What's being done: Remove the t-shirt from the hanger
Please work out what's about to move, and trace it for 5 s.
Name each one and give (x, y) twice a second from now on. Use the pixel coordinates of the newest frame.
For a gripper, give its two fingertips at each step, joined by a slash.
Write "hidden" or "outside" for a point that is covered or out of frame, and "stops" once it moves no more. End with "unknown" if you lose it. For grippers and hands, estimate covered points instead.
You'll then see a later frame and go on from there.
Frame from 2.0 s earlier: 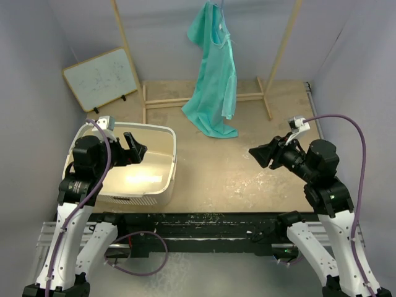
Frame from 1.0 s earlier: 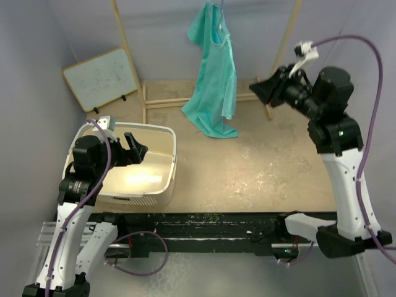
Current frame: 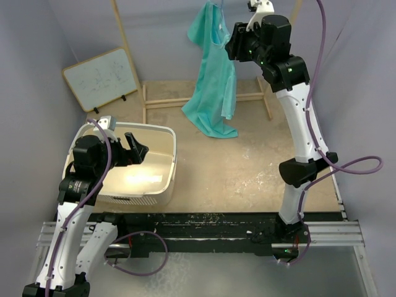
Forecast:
teal t-shirt: (213, 75) (214, 75) (215, 74) (223, 73) (235, 116) (235, 148) (235, 173) (240, 177) (243, 177) (231, 163) (222, 162)
light blue wire hanger: (220, 30) (221, 29) (222, 28) (233, 16) (235, 74) (234, 117) (224, 143) (225, 146) (231, 142) (229, 132) (218, 133)
robot's left gripper: (126, 148)/(146, 147) (126, 148)/(147, 147) (127, 148)/(146, 147) (127, 148)/(146, 147) (131, 143)/(150, 149) (160, 119)/(160, 119) (170, 106)/(171, 129) (195, 122)/(192, 139) (206, 142)/(206, 142) (200, 133)/(200, 134) (186, 134)/(186, 134)
robot's right gripper: (226, 46)/(237, 45) (229, 47)/(233, 47) (231, 47)/(231, 47) (246, 25)/(246, 25) (249, 84)/(249, 84) (268, 139)/(268, 139) (261, 163)/(261, 163) (264, 167)/(264, 167) (268, 166)/(268, 166) (272, 164)/(294, 153) (280, 159)/(302, 151)

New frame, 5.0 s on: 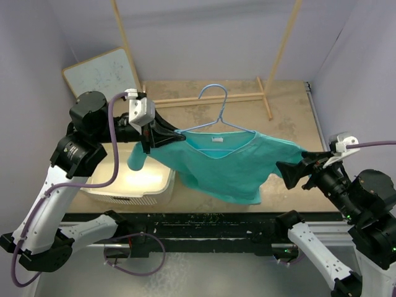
teal t-shirt: (222, 162) (218, 167) (218, 171) (218, 174) (218, 176) (217, 175) (211, 177) (203, 176) (201, 176) (202, 179) (200, 180)
light blue wire hanger: (217, 133) (213, 139) (209, 143) (205, 148) (201, 150) (193, 152) (181, 161) (176, 156) (178, 148) (183, 151) (186, 150)
robot's left gripper: (185, 134)/(185, 134) (181, 140)/(181, 140) (175, 145)/(175, 145) (175, 145)/(175, 145) (168, 148)/(168, 148) (156, 155)/(156, 155) (139, 174)/(139, 174) (137, 164)/(137, 164) (146, 156)/(146, 156) (151, 161)/(151, 161) (153, 161)/(153, 162)
robot's right gripper: (279, 160)/(302, 152) (275, 164)/(296, 153) (279, 168)/(300, 154) (277, 173)/(297, 158) (289, 162)/(289, 162) (311, 147)/(311, 147) (300, 142)/(300, 142) (287, 144)/(287, 144) (270, 162)/(284, 153) (275, 160)/(291, 144) (259, 165)/(271, 149)

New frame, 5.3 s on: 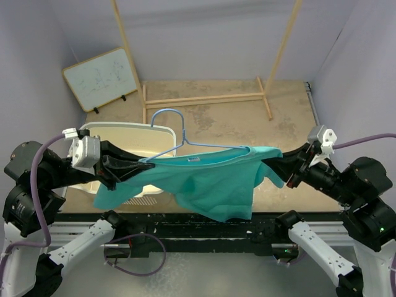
teal t-shirt: (199, 180) (202, 178) (201, 178) (203, 174) (211, 165) (203, 179) (202, 182) (200, 178) (207, 177) (211, 177) (212, 177)
light blue wire hanger: (187, 150) (188, 147) (189, 142) (203, 126) (234, 107) (239, 137) (239, 148) (243, 146) (251, 147) (257, 129) (252, 72)
robot's left gripper: (155, 160)/(155, 160) (153, 159)/(153, 159) (146, 162)/(146, 163) (175, 126)/(176, 126) (208, 111)/(208, 111) (209, 138)/(209, 138) (206, 144)/(206, 144) (212, 136)/(212, 136) (218, 112)/(220, 131) (176, 114)/(190, 133) (123, 131)/(146, 145)
robot's right gripper: (263, 154)/(263, 154) (294, 140)/(294, 140) (291, 143)/(291, 143) (284, 148)/(284, 148) (274, 157)/(283, 154) (275, 156)/(287, 147) (267, 163)/(279, 153) (271, 165)/(271, 165) (282, 162)/(282, 162) (272, 159)/(272, 159) (256, 90)/(256, 90)

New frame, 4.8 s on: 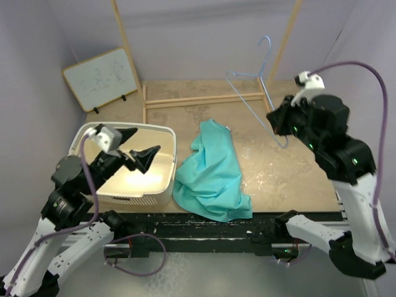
teal t-shirt: (212, 177) (212, 177) (212, 177) (212, 177) (212, 177) (212, 177) (211, 177) (210, 179) (159, 112) (126, 139) (133, 175)
light blue wire hanger: (260, 95) (238, 28) (229, 23) (224, 23) (227, 26) stops
robot's left gripper: (138, 127)/(159, 143) (117, 139)/(141, 149) (124, 140)/(147, 151) (139, 139)/(159, 153) (190, 140)/(207, 153) (202, 159)/(219, 171) (205, 167)/(220, 178) (210, 161)/(210, 161) (155, 85)/(155, 85) (118, 121)/(123, 122) (105, 135)/(133, 140)
robot's right gripper: (268, 113)/(268, 113) (246, 51)/(246, 51) (230, 38)/(230, 38) (227, 71)/(247, 69) (264, 127)/(286, 127) (273, 149)/(292, 150) (272, 153)/(291, 153) stops

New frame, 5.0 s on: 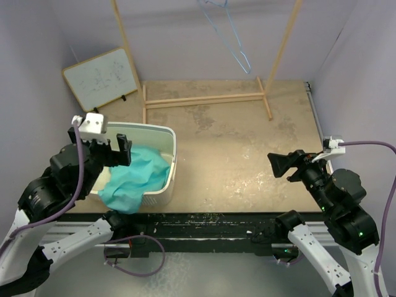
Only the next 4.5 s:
teal t-shirt: (134, 177) (134, 177) (134, 177) (134, 177) (134, 175) (134, 168) (135, 166) (137, 169) stops
robot's left gripper: (103, 136)/(131, 140) (127, 157)/(144, 160) (110, 164)/(134, 158) (121, 173)/(140, 167) (134, 176)/(136, 176) (128, 140)/(128, 140) (118, 135)/(139, 130) (110, 144)/(133, 143) (108, 147)/(131, 146) (109, 147)/(132, 146)
robot's right gripper: (270, 152)/(288, 151) (268, 152)/(286, 152) (268, 154)/(285, 153) (271, 156)/(288, 155) (270, 160)/(286, 157) (271, 163)/(288, 160) (271, 163)/(287, 160) (250, 149)/(269, 150) (255, 140)/(275, 142) (256, 143)/(274, 145)

